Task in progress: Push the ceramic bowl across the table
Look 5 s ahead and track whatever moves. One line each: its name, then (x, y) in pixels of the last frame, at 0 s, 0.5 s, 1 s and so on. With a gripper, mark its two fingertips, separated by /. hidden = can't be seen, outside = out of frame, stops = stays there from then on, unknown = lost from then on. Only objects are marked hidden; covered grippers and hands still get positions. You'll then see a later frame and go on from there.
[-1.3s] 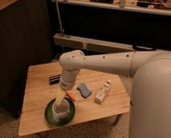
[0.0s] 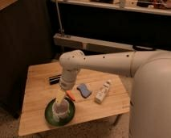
green ceramic bowl: (60, 112) (60, 112) (60, 112) (60, 112) (60, 112) (60, 112) (60, 112) (59, 111) (55, 109) (51, 107) (47, 105)
white mug: (61, 110) (61, 110) (61, 110) (61, 110) (61, 110) (61, 110) (61, 110) (60, 109) (56, 106) (52, 104) (48, 101)
robot's right gripper: (58, 104)/(68, 90) (58, 104)/(68, 90) (62, 106)/(72, 91) (74, 115)/(80, 103) (82, 118)/(82, 117) (80, 122)/(81, 121) (76, 122)/(77, 121) (72, 120)/(72, 119) (68, 118)/(69, 117) (64, 114)/(65, 113) (61, 112)/(61, 111)

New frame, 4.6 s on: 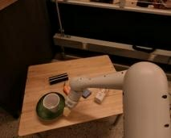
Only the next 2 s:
green ceramic bowl: (51, 107) (46, 104) (41, 101) (38, 99) (35, 98)
white mug: (52, 103) (47, 100) (42, 97) (38, 95) (36, 94)
robot's right gripper: (64, 114)/(64, 113) (60, 111)/(60, 110) (54, 107)/(54, 107) (52, 104)/(52, 103) (50, 103)/(50, 102)

